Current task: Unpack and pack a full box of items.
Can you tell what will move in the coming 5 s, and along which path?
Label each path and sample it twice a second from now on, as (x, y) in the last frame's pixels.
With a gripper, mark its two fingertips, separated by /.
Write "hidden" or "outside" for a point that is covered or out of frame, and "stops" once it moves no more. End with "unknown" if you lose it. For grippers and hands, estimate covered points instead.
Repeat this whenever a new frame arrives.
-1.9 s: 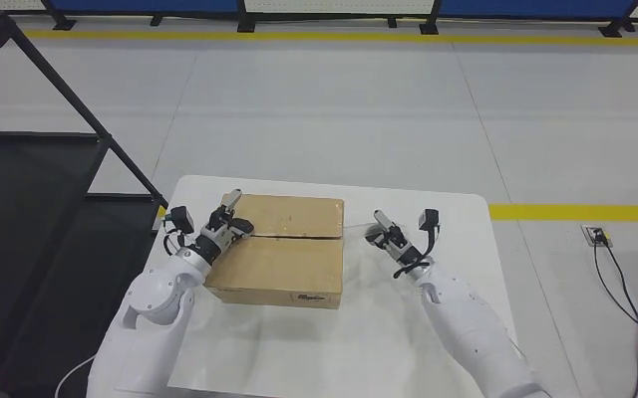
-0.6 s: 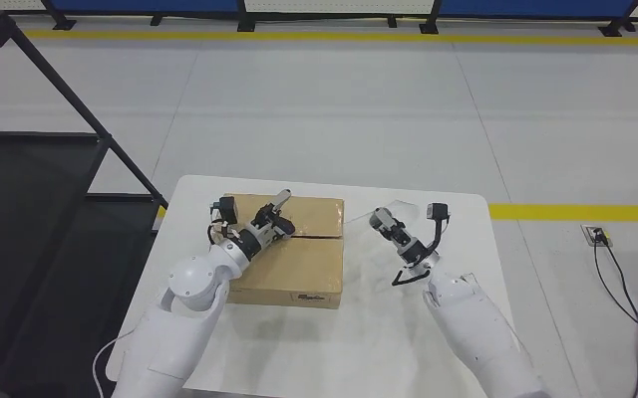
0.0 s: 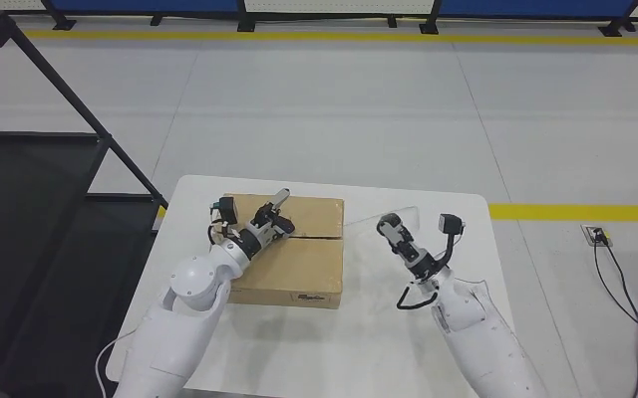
clear tape strip: (345, 223) (338, 229) (331, 236) (322, 236) (321, 230) (325, 227) (324, 228) (322, 228) (320, 227) (322, 224) (330, 224)
robot's left gripper: (288, 225)/(286, 189) (288, 225)/(285, 190) (288, 226)/(285, 190) (284, 224)/(281, 189) (278, 224)/(275, 188) (278, 223)/(275, 187) (273, 221)/(268, 184) (275, 221)/(272, 185) (273, 221)/(267, 184) stops
robot's right gripper: (383, 226)/(383, 217) (369, 230)/(373, 230) (364, 250)/(365, 258) (344, 241)/(346, 257) (359, 212)/(355, 230) (375, 206)/(367, 222) (372, 205)/(365, 230) (367, 204)/(362, 230) (364, 197)/(351, 231) (386, 190)/(361, 216) (410, 195)/(386, 208)

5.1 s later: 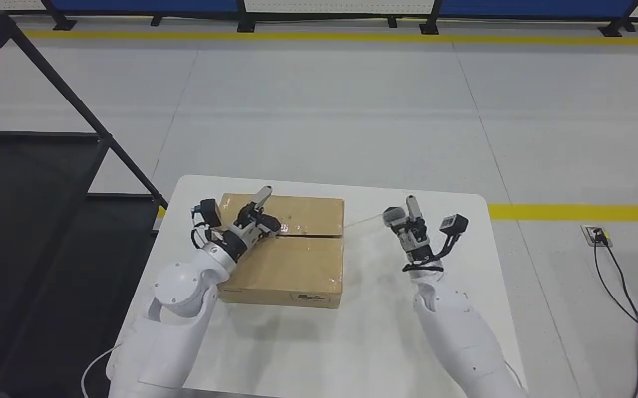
clear tape strip: (332, 225) (335, 228) (328, 230) (298, 231) (276, 232) (267, 236) (267, 237) (270, 235) (275, 232) stops
robot's left gripper: (274, 222)/(268, 186) (272, 222)/(263, 188) (248, 224)/(228, 195) (213, 235)/(182, 210) (205, 244)/(168, 221) (203, 249)/(165, 227) (208, 249)/(176, 227) (221, 235)/(198, 208) (228, 231)/(208, 199) stops
robot's right gripper: (413, 197)/(390, 208) (418, 212)/(404, 219) (384, 196)/(390, 215) (344, 191)/(366, 211) (298, 188)/(335, 205) (267, 195)/(311, 209) (253, 206)/(292, 219) (262, 205)/(293, 224) (254, 185)/(279, 218) (253, 191)/(279, 225) (253, 202)/(279, 235)

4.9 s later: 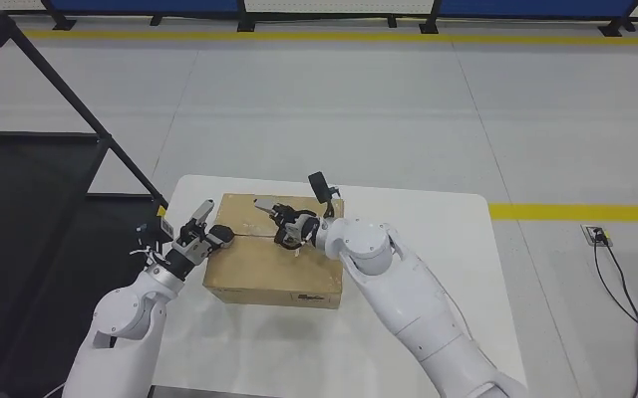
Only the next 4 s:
robot's left gripper: (229, 231)/(209, 200) (220, 232)/(196, 201) (201, 237)/(169, 208) (196, 237)/(161, 210) (198, 235)/(163, 207) (205, 232)/(174, 203) (210, 230)/(181, 200) (213, 228)/(186, 197) (215, 226)/(189, 196)
robot's right gripper: (255, 198)/(280, 233) (246, 201)/(273, 233) (236, 218)/(245, 226) (234, 227)/(236, 228) (244, 221)/(244, 221) (266, 224)/(266, 225) (302, 229)/(302, 229) (324, 228)/(324, 228) (344, 232)/(344, 233)

